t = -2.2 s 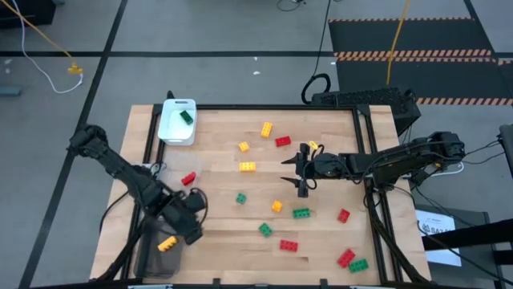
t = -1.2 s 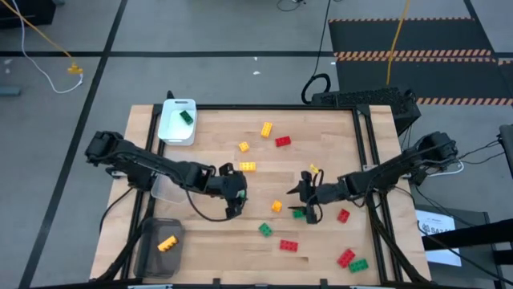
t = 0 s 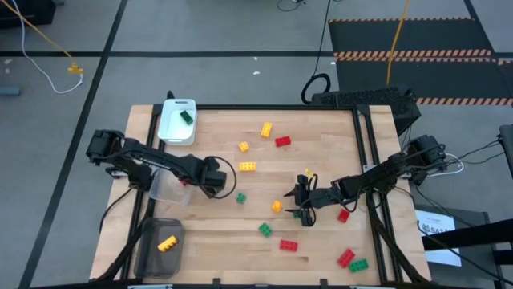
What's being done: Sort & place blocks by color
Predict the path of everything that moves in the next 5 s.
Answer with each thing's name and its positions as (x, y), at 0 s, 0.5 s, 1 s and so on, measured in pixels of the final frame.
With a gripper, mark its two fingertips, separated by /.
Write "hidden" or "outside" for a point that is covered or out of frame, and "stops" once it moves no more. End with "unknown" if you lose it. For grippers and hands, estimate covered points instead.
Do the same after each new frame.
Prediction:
yellow rounded block: (277, 206) (277, 206) (277, 206) (277, 206) (277, 206) (277, 206) (274, 206) (274, 205) (273, 196) (272, 193) (272, 190)
robot's left gripper: (199, 171)/(206, 180) (194, 170)/(201, 178) (222, 168)/(227, 178) (241, 192)/(242, 204) (249, 184)/(252, 197) (259, 178)/(261, 191) (259, 178)/(262, 191) (257, 180)/(260, 193) (259, 187)/(260, 201) (270, 183)/(272, 196) (276, 184)/(278, 197)
robot's right gripper: (284, 209)/(283, 197) (284, 209)/(283, 196) (284, 209)/(283, 197) (282, 210)/(282, 197) (281, 208)/(280, 196) (279, 209)/(279, 196) (271, 212)/(271, 200) (270, 209)/(270, 201) (267, 200)/(266, 191) (267, 195)/(267, 186) (268, 193)/(268, 188)

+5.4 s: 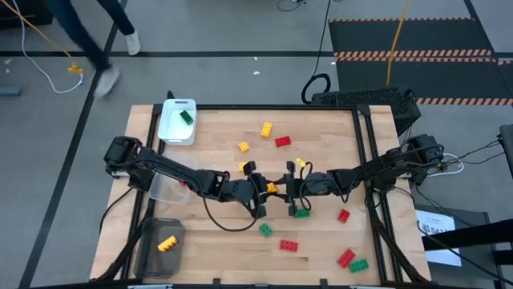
yellow rounded block: (272, 188) (236, 187) (198, 216) (175, 234) hidden hidden (157, 238) stops
robot's left gripper: (274, 183)/(276, 190) (238, 185)/(240, 192) (203, 224)/(204, 230) (168, 242)/(169, 249) (157, 237)/(159, 246) (163, 230)/(170, 246) (206, 203)/(210, 216) (230, 180)/(233, 194) (238, 188)/(236, 201) (243, 193)/(240, 206) (242, 192)/(240, 203)
robot's right gripper: (268, 194)/(267, 187) (269, 195)/(269, 187) (270, 194)/(270, 186) (271, 194)/(271, 186) (271, 194)/(271, 186) (271, 194)/(271, 186) (273, 195)/(273, 187) (276, 196)/(276, 188) stops

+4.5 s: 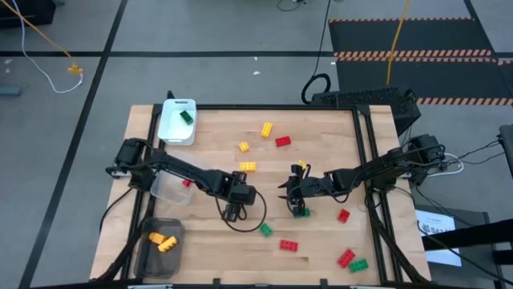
robot's left gripper: (243, 193)/(240, 206) (242, 192)/(240, 203) (236, 185)/(236, 192) (215, 143)/(219, 149) (191, 118)/(198, 121) (174, 112)/(181, 113) (175, 114)/(184, 117) (179, 115)/(191, 120) (219, 124)/(229, 133) (239, 155)/(243, 167) (248, 158)/(249, 171)

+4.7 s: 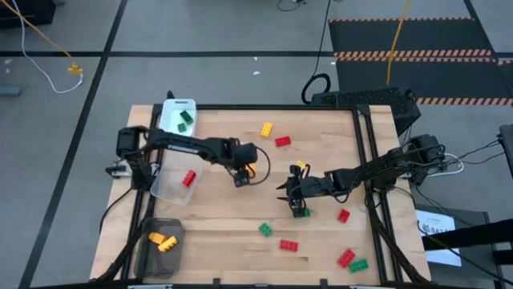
long yellow block: (248, 166) (249, 167) (250, 168) (249, 176) (246, 189) (236, 211) (209, 233) (181, 241) (167, 244) (167, 248) (168, 253)
robot's left gripper: (244, 159)/(247, 172) (247, 158)/(249, 172) (246, 162)/(248, 174) (246, 165)/(247, 171) (246, 170)/(247, 177) (236, 213)/(237, 220) (203, 237)/(205, 245) (179, 243)/(183, 250) (157, 252)/(164, 256) (158, 250)/(172, 260) (158, 251)/(172, 260)

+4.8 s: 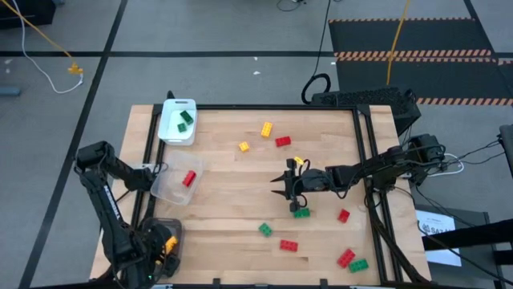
long yellow block: (168, 250) (169, 256) (171, 261) hidden (171, 261) stops
robot's left gripper: (159, 251)/(174, 261) (159, 251)/(167, 256) (178, 243)/(178, 244) (218, 222)/(218, 223) (241, 196)/(241, 197) (243, 155)/(243, 156) (240, 140)/(245, 146) (238, 140)/(244, 149) (237, 143)/(243, 152) (235, 146)/(239, 151) (227, 167)/(231, 172)
robot's right gripper: (270, 190)/(270, 182) (270, 190)/(270, 182) (270, 190)/(270, 181) (270, 190)/(270, 181) (285, 173)/(287, 165) (290, 174)/(292, 166) stops

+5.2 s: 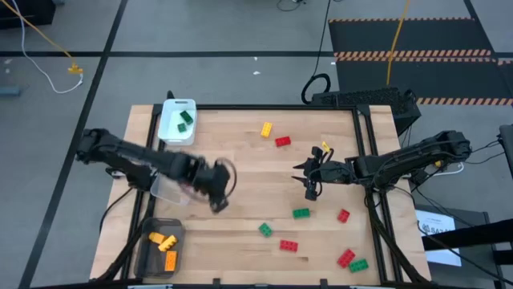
long green block: (301, 213) (301, 213) (301, 213) (301, 213) (301, 213) (301, 213) (301, 213) (301, 212) (296, 203) (285, 182) (278, 178)
robot's left gripper: (221, 192)/(224, 199) (182, 224)/(187, 231) (168, 229)/(175, 238) (177, 214)/(187, 225) (226, 172)/(233, 183) (258, 161)/(261, 174) (268, 167)/(270, 180) (268, 172)/(269, 185) (267, 172)/(269, 185) (271, 175)/(271, 189) (271, 172)/(273, 186)
robot's right gripper: (291, 177)/(293, 169) (291, 178)/(292, 170) (290, 178)/(292, 170) (290, 178)/(292, 170) (290, 176)/(292, 168) (294, 195)/(294, 187) (301, 220)/(299, 211) (303, 217)/(301, 204) (301, 211)/(301, 204) (287, 185)/(288, 178) (281, 185)/(282, 178)

